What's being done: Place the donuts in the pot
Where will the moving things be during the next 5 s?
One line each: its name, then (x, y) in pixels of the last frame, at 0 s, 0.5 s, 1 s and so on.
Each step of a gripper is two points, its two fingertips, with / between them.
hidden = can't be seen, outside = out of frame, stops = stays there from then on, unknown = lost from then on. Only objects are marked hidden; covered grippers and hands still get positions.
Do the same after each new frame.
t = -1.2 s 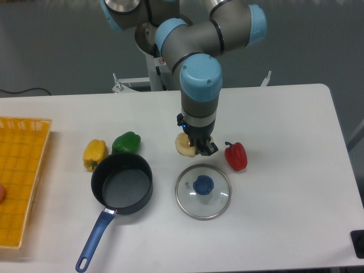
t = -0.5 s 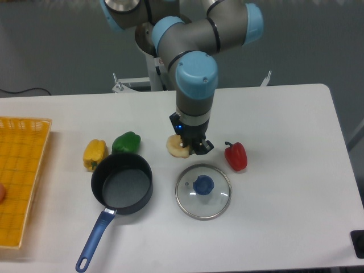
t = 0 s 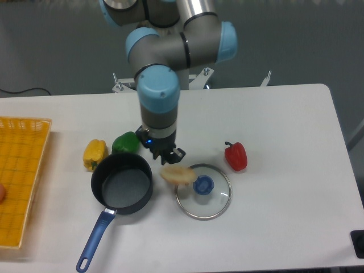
tan donut: (178, 175) (171, 191) (171, 191) (171, 191) (171, 191) (171, 191) (171, 191) (172, 191) (172, 192) (173, 191) (171, 183)
gripper: (167, 163)/(158, 157) (155, 164)/(147, 159) (184, 173)/(155, 157) (197, 186)/(170, 171) (201, 196)/(174, 180) (202, 203)/(180, 187) (197, 201)/(177, 185) (195, 201)/(173, 185) (191, 200)/(174, 187) (185, 195)/(180, 192) (182, 188)/(179, 186)

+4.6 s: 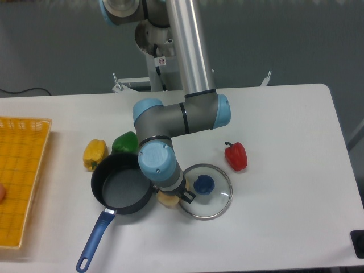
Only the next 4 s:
tan donut: (173, 191) (171, 180) (164, 168) (148, 167) (136, 166) (125, 170) (122, 177) (130, 184) (136, 190)
gripper: (184, 195)/(180, 192) (181, 183)/(178, 181) (181, 168)/(179, 166) (161, 168)/(158, 166) (154, 168)/(152, 166) (141, 172)/(139, 170) (133, 177)/(129, 174) (141, 184)/(116, 167) (143, 184)/(118, 167)

